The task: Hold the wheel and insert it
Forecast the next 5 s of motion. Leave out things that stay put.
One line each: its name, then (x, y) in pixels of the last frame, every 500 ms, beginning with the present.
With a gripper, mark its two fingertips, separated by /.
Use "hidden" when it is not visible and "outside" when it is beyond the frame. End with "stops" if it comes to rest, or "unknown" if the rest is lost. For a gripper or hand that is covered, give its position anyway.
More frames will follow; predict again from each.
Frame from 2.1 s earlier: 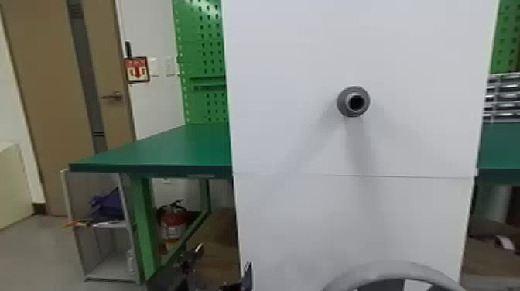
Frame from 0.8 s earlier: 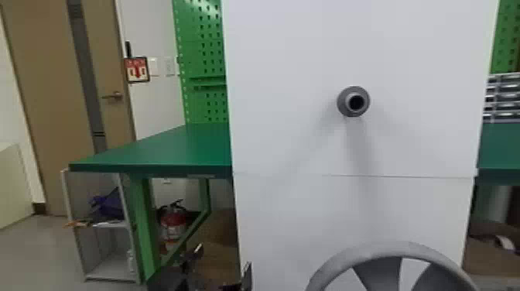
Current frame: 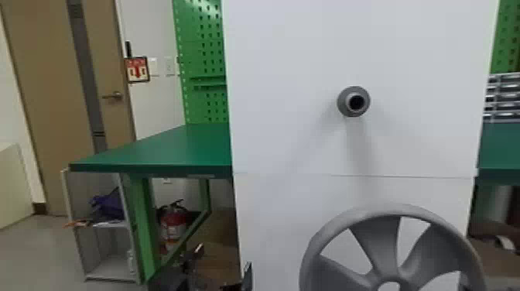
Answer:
gray five-spoke wheel: (393, 285) (395, 261) (396, 241) (397, 220) (397, 200) (395, 178) (394, 156) (389, 143) (382, 131) (379, 122) (376, 113)
left gripper: (201, 247)/(249, 265) (201, 246)/(250, 264) (202, 247)/(252, 265) (204, 247)/(254, 265) (207, 247)/(256, 266) (210, 247)/(258, 267) (212, 248)/(261, 268) (213, 249)/(262, 269) (214, 250)/(263, 270) stops
right gripper: (461, 286)/(481, 289) (466, 265)/(488, 269) (469, 245)/(491, 249) (472, 223)/(493, 228) (472, 202)/(494, 206) (471, 180)/(492, 184) (471, 157)/(492, 161) (467, 145)/(486, 149) (459, 135)/(478, 138) (456, 126)/(475, 128) (453, 116)/(473, 119)

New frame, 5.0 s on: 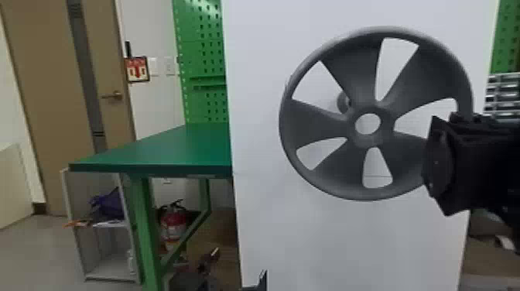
gray five-spoke wheel: (376, 113) (368, 119) (367, 109) (366, 94) (364, 92) (365, 97) (366, 100) (363, 98) (368, 94) (378, 93) (382, 94)
right gripper: (453, 116)/(473, 119) (445, 118)/(464, 120) (446, 105)/(465, 107) (445, 88)/(464, 89) (442, 84)/(461, 85) (443, 86)/(461, 88) (442, 88)/(461, 90) (437, 84)/(456, 86) (441, 77)/(460, 79) (450, 79)/(470, 80) (453, 84)/(472, 86)

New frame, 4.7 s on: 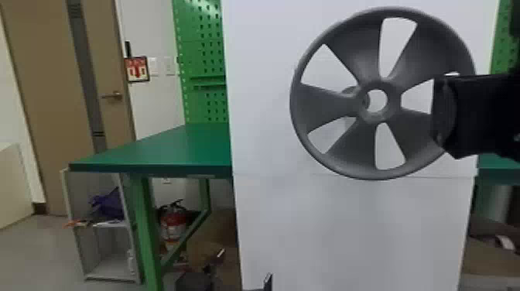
gray five-spoke wheel: (383, 93) (382, 95) (381, 96) (375, 97) (371, 95) (370, 95) stops
left gripper: (223, 252)/(271, 276) (224, 252)/(272, 276) (225, 251)/(273, 276) (226, 251)/(274, 276) (228, 251)/(276, 276) (229, 251)/(277, 276) (230, 250)/(278, 276) stops
right gripper: (454, 82)/(474, 84) (452, 85)/(471, 87) (449, 88)/(468, 90) (442, 90)/(459, 92) (436, 89)/(453, 90) (434, 90)/(450, 91) (430, 94)/(447, 96) stops

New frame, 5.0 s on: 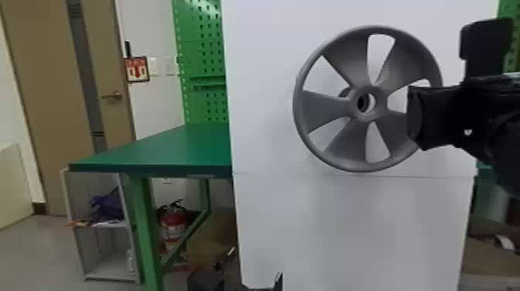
left gripper: (233, 250)/(281, 275) (234, 250)/(282, 275) (235, 248)/(284, 272) (238, 246)/(285, 271) (238, 248)/(286, 273) (232, 250)/(281, 273) (224, 250)/(273, 270) (216, 249)/(266, 268) (209, 248)/(260, 265) stops
right gripper: (427, 93)/(444, 94) (422, 92)/(438, 93) (419, 92)/(436, 94) (422, 94)/(439, 95) (417, 94)/(447, 96) (409, 103)/(452, 105) (406, 119)/(455, 119) (411, 146)/(465, 146) (430, 193)/(487, 196) (441, 221)/(501, 225) outside

